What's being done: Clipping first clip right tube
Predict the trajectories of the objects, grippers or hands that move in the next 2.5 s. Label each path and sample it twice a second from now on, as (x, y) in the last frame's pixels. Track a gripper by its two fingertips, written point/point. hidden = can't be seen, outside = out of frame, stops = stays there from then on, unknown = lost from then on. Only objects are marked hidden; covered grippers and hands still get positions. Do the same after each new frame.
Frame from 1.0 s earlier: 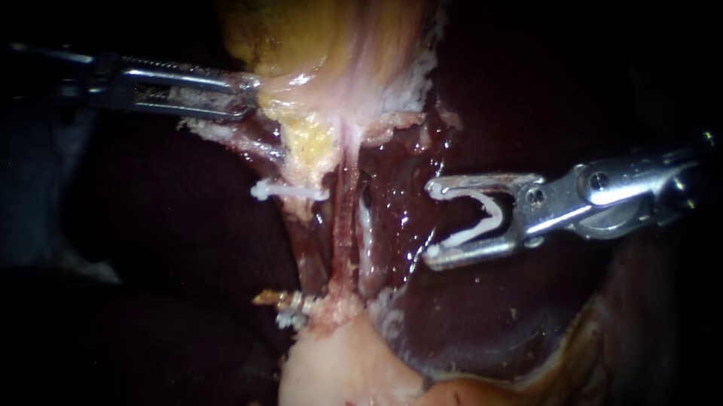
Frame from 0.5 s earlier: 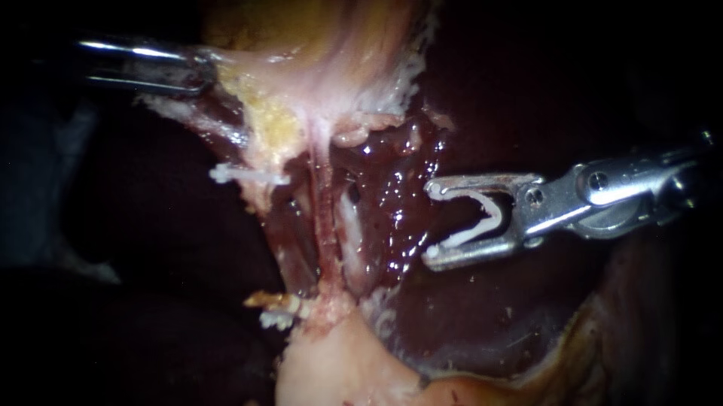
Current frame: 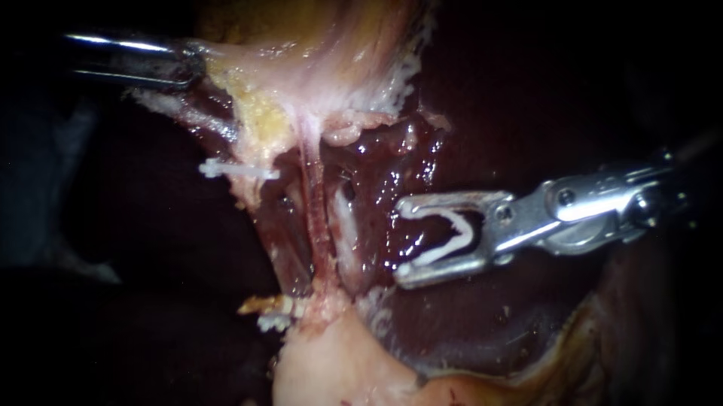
white surgical clip: (437, 239) (380, 261) (323, 261) (317, 283) (312, 305) (307, 323)
right gripper: (398, 205)/(396, 280) (342, 236)/(341, 297) (294, 235)/(286, 292) (284, 257)/(280, 317) (274, 280)/(274, 341) (267, 298)/(270, 361)

